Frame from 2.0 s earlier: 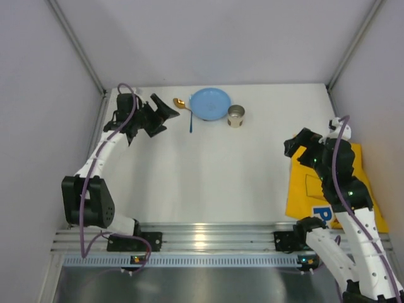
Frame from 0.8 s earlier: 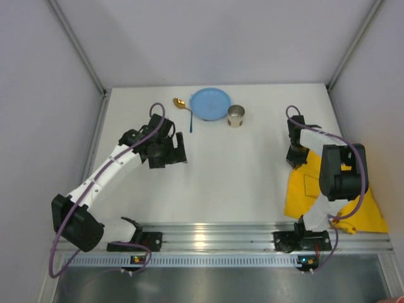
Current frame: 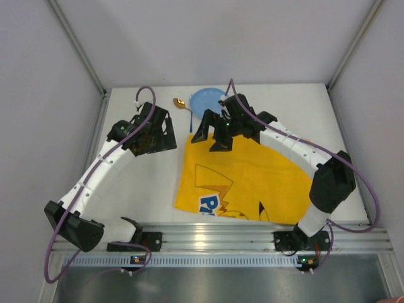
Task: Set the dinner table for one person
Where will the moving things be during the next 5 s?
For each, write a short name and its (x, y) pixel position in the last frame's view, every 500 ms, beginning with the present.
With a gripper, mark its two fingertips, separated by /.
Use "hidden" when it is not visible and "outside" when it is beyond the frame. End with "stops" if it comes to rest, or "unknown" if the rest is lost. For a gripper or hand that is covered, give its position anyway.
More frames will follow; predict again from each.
yellow placemat: (246, 179) (235, 178) (231, 179) (223, 179) (218, 179) stops
metal cup: hidden (236, 116) (236, 116) (236, 116) (236, 116) (239, 111) (252, 127) (260, 144) stops
robot's left gripper: (148, 150)/(171, 146) (179, 159)/(199, 156) (197, 167)/(215, 166) (171, 172)/(189, 168) (170, 145)/(190, 141) (166, 146)/(186, 143) (177, 120)/(196, 117) (184, 123)/(201, 120) (182, 124)/(198, 122) (183, 117)/(196, 115) (188, 115)/(188, 115)
robot's right gripper: (192, 142)/(210, 150) (217, 151)/(235, 158) (248, 110)/(266, 118) (244, 110)/(262, 118) (238, 109)/(255, 116) (242, 118)/(244, 119) (263, 119)/(266, 119) (266, 146)/(268, 146) (261, 147)/(276, 149) (273, 127)/(290, 131) (269, 121)/(288, 125)

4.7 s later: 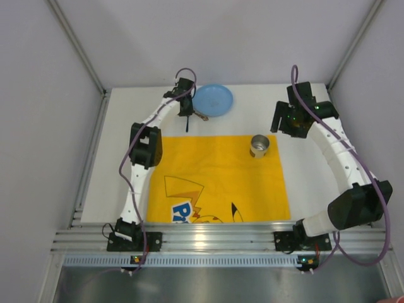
blue fork: (188, 113) (188, 105) (173, 83) (161, 115) (155, 129) (154, 142) (161, 152) (170, 162) (172, 170) (172, 177) (172, 177)
blue plate: (213, 100) (213, 100) (213, 100) (212, 100) (211, 97) (210, 94) (212, 91) (225, 87) (231, 109) (216, 156) (216, 178)
robot's left gripper: (187, 115)/(188, 115) (190, 107)/(190, 107) (172, 83)/(172, 83) (159, 117)/(159, 117) (150, 134)/(150, 134) (154, 145)/(154, 145) (163, 155)/(163, 155) (174, 167)/(174, 167) (172, 171)/(172, 171) (162, 169)/(177, 166) (166, 131)/(182, 128)
robot's right gripper: (275, 131)/(292, 134) (252, 101)/(271, 107) (225, 98)/(234, 109) (224, 102)/(231, 112) (223, 102)/(229, 110) (222, 108)/(222, 108) (223, 100)/(223, 100) (246, 79)/(246, 80) (252, 117)/(252, 117) (237, 159)/(237, 159) (234, 172)/(238, 171)

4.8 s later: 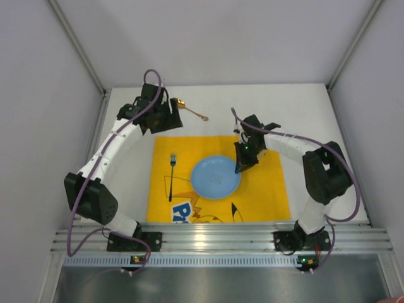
gold spoon: (189, 109) (189, 109) (189, 109) (189, 109) (189, 109) (212, 118) (229, 125) (233, 129) stops
robot's left gripper: (166, 130)/(182, 126) (167, 134)/(182, 131) (167, 137)/(182, 133) (162, 110)/(175, 103) (168, 98)/(175, 89) (191, 100)/(193, 95) (221, 109)/(225, 103) (223, 118)/(227, 114) (229, 116)/(234, 111) (250, 122)/(257, 116) (216, 102)/(223, 96)
robot's right gripper: (237, 172)/(237, 172) (226, 162)/(243, 159) (194, 105)/(208, 106) (206, 101)/(217, 108) (277, 99)/(289, 107) (281, 117)/(295, 127) (266, 111)/(281, 119) (251, 111)/(266, 116) (256, 121)/(272, 126) (258, 108)/(274, 113) (254, 111)/(271, 115)

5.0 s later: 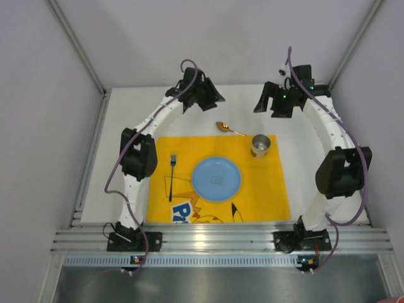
gold spoon: (234, 131) (234, 131) (234, 131) (242, 127) (246, 127) (246, 126) (248, 124) (250, 115) (260, 97) (257, 164) (249, 173)
robot's left gripper: (216, 105)/(223, 99) (211, 132)/(215, 130) (217, 133)/(222, 131) (231, 117)/(243, 106) (216, 123)/(228, 111) (198, 119)/(212, 106) (190, 131)/(205, 119) (187, 133)/(204, 123) (186, 123)/(203, 114) (180, 133)/(198, 125) (177, 139)/(196, 133)
robot's right gripper: (255, 111)/(271, 116) (256, 121)/(273, 125) (259, 125)/(276, 129) (252, 117)/(269, 121) (238, 126)/(253, 126) (242, 126)/(254, 126) (248, 125)/(249, 124) (250, 117)/(250, 117) (259, 95)/(259, 95) (257, 164)/(257, 164) (248, 172)/(248, 172)

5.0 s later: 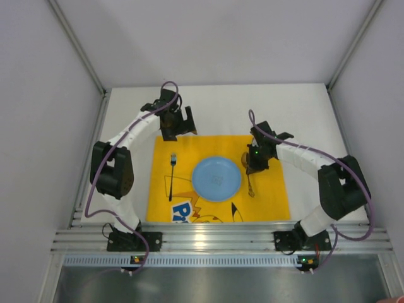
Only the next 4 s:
robot's left gripper: (177, 140)/(196, 133) (176, 143)/(195, 137) (176, 143)/(195, 136) (177, 139)/(195, 132) (145, 136)/(167, 137) (135, 152)/(155, 151) (132, 146)/(152, 144) stops
robot's right gripper: (248, 172)/(248, 172) (247, 175)/(247, 175) (244, 170)/(249, 170) (236, 123)/(253, 121) (256, 134)/(279, 134) (252, 134)/(274, 133) (247, 133)/(269, 131) (245, 133)/(267, 132) (259, 171)/(280, 168)

